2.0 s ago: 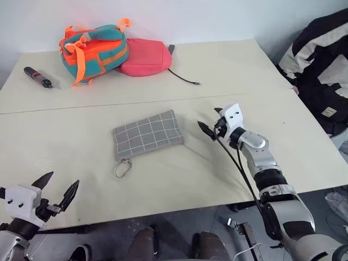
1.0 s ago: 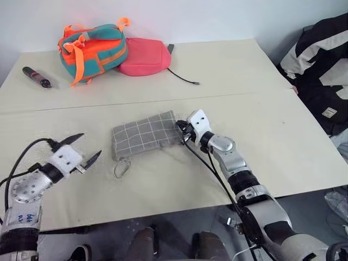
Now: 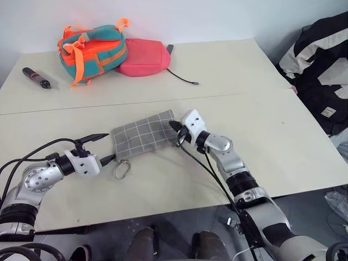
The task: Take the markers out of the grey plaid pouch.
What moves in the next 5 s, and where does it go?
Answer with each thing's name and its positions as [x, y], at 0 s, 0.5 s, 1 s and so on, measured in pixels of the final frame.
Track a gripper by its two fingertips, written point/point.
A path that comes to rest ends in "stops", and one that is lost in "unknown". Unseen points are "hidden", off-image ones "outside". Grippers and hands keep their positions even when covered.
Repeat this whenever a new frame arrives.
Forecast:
grey plaid pouch: [147, 135] [148, 135] [148, 134] [153, 132] [167, 129] [174, 131] [176, 131] [176, 131] [176, 131] [173, 133] [170, 135]
left gripper: [109, 134]/[117, 155] [117, 138]/[120, 152] [124, 141]/[123, 150] [135, 142]/[132, 147] [152, 140]/[149, 145] [159, 142]/[157, 146] [161, 142]/[159, 147] [161, 142]/[159, 147] [161, 143]/[159, 147] [157, 145]/[155, 149] [152, 147]/[150, 150]
right gripper: [173, 130]/[169, 122] [173, 131]/[171, 124] [173, 131]/[174, 126] [173, 137]/[178, 128] [167, 162]/[175, 149] [164, 164]/[173, 153] [166, 160]/[175, 151] [160, 164]/[168, 156] [161, 160]/[165, 157] [180, 155]/[182, 153] [204, 145]/[206, 143]

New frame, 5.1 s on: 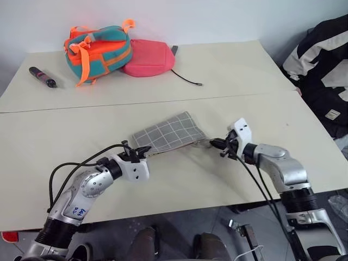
grey plaid pouch: [169, 135] [166, 134] [170, 130] [183, 130] [185, 131] [188, 133] [191, 134] [193, 135] [194, 135] [196, 139] [196, 149]
left gripper: [151, 147]/[149, 151] [149, 146]/[147, 149] [150, 139]/[150, 142] [157, 130]/[158, 134] [160, 133]/[161, 137] [163, 136]/[164, 140] [165, 138]/[166, 142] [167, 139]/[169, 144] [168, 138]/[171, 143] [175, 141]/[177, 145] [177, 153]/[179, 156]
right gripper: [209, 142]/[211, 140] [217, 136]/[220, 132] [214, 122]/[219, 114] [185, 128]/[186, 126] [188, 133]/[189, 131] [192, 138]/[193, 135] [186, 139]/[187, 136] [177, 140]/[178, 137] [179, 140]/[180, 135] [181, 139]/[183, 135] [183, 150]/[184, 146]

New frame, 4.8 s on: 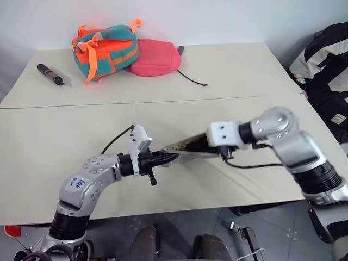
grey plaid pouch: [196, 150] [196, 148] [201, 146] [201, 156] [202, 158] [201, 156] [199, 153] [198, 149] [201, 146] stops
green highlighter marker: hidden hidden hidden hidden hidden hidden hidden hidden [193, 105] [223, 110] [228, 124]
left gripper: [177, 153]/[179, 156] [178, 153]/[179, 156] [187, 148]/[188, 150] [181, 156]/[182, 159] [183, 159]/[184, 162] [184, 159]/[186, 162] [183, 157]/[184, 160] [180, 154]/[182, 156] stops
right gripper: [183, 150]/[185, 146] [182, 151]/[184, 147] [190, 147]/[190, 139] [191, 161]/[189, 152] [192, 165]/[190, 158] [191, 162]/[190, 157] [189, 154]/[189, 151] [191, 146]/[191, 142] [193, 109]/[196, 102] [221, 112]/[223, 107] [226, 124]/[229, 112]

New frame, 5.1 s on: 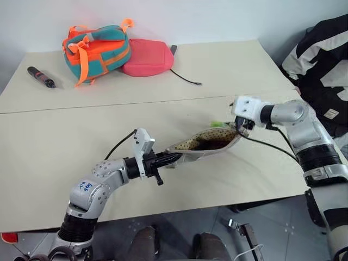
grey plaid pouch: [203, 146] [203, 146] [203, 146] [201, 146] [199, 146] [198, 146] [197, 144] [193, 137] [171, 113] [125, 100] [127, 120]
red and black marker: hidden hidden hidden hidden hidden hidden hidden [199, 132] [187, 76] [210, 125] [212, 138]
left gripper: [182, 153]/[183, 156] [182, 153]/[183, 155] [183, 152]/[184, 155] [184, 152]/[185, 155] [186, 153]/[187, 155] [186, 153]/[187, 155] [183, 150]/[184, 153] [176, 141]/[177, 144] [152, 122]/[154, 125] [107, 109]/[110, 113] [112, 131]/[120, 141]
right gripper: [226, 126]/[229, 111] [212, 118]/[216, 104] [198, 137]/[199, 131] [189, 147]/[189, 143] [186, 150]/[186, 144] [183, 151]/[183, 145] [185, 148]/[185, 145] [187, 134]/[188, 129] [182, 81]/[184, 71] [204, 127]/[206, 120] [203, 143]/[207, 129]

